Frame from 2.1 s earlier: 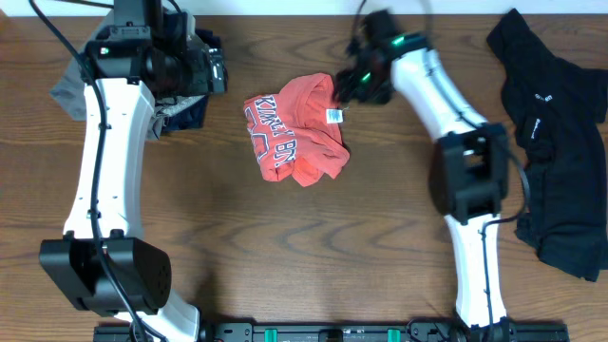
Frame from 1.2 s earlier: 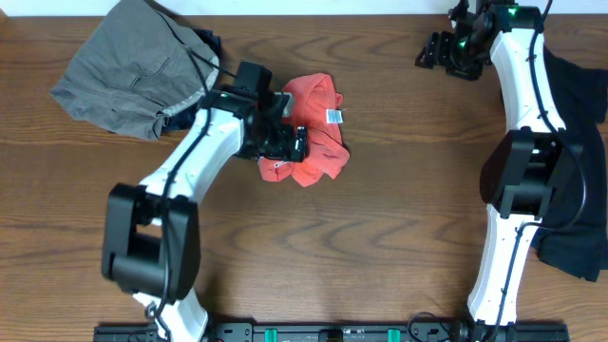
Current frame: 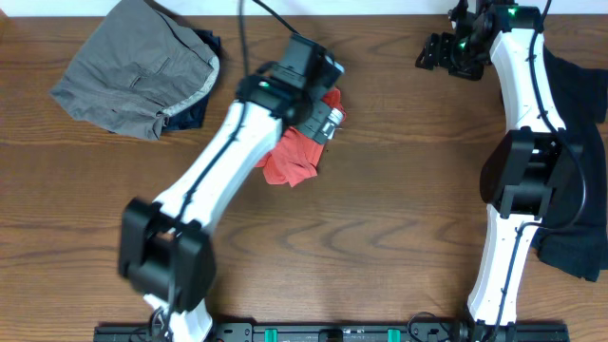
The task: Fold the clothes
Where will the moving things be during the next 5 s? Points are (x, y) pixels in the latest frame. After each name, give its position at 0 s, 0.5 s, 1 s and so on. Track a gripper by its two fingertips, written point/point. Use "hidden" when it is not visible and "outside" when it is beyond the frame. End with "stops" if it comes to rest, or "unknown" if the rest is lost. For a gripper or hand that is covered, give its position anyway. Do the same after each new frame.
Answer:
red shirt with white lettering: (291, 130) (290, 130) (287, 128) (263, 108) (215, 68) (168, 31) (131, 40) (122, 48) (131, 55) (135, 57) (139, 59)
robot's left gripper: (291, 97)/(329, 123) (295, 124)/(328, 147) (294, 125)/(314, 140) (298, 128)/(300, 130) (274, 55)/(276, 57) outside (87, 11)/(90, 13) (140, 57)/(177, 82) (181, 41)/(225, 56) (109, 9)/(159, 10) (126, 64)/(168, 58)
robot's right gripper: (418, 63)/(448, 71) (419, 67)/(450, 75) (420, 68)/(452, 76) (420, 69)/(453, 77) (420, 69)/(453, 77) (420, 69)/(453, 77) (420, 68)/(453, 76) (420, 67)/(453, 75) (416, 67)/(450, 74) (412, 66)/(446, 73) (404, 67)/(440, 73)

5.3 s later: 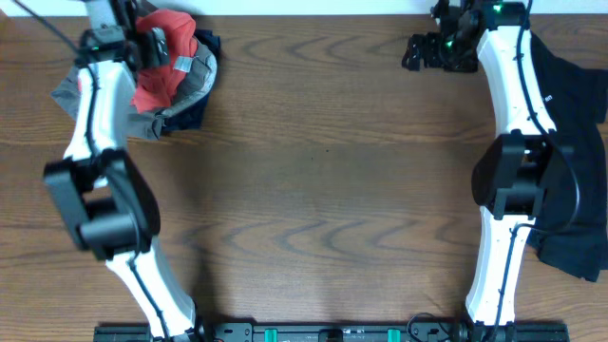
robot's left gripper: (108, 50)/(153, 43) outside outside outside outside outside outside outside outside outside (33, 6)/outside
robot's right gripper: (406, 60)/(445, 62) outside outside outside (431, 55)/(492, 42) (428, 130)/(484, 117) (424, 188)/(475, 176) (424, 196)/(475, 184) stops

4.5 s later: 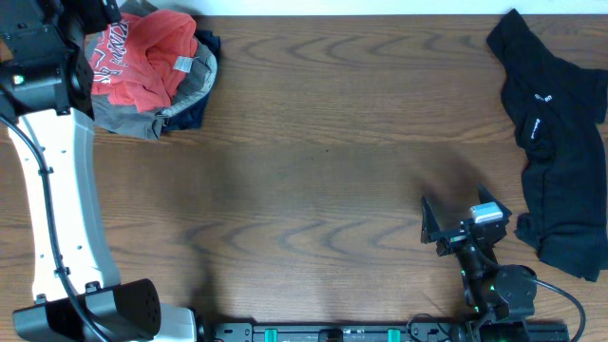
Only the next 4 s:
robot's left gripper: outside (33, 6)/outside (104, 95)/(166, 88) (131, 168)/(186, 159) (141, 189)/(193, 180) (147, 193)/(197, 184) (152, 198)/(201, 189) stops

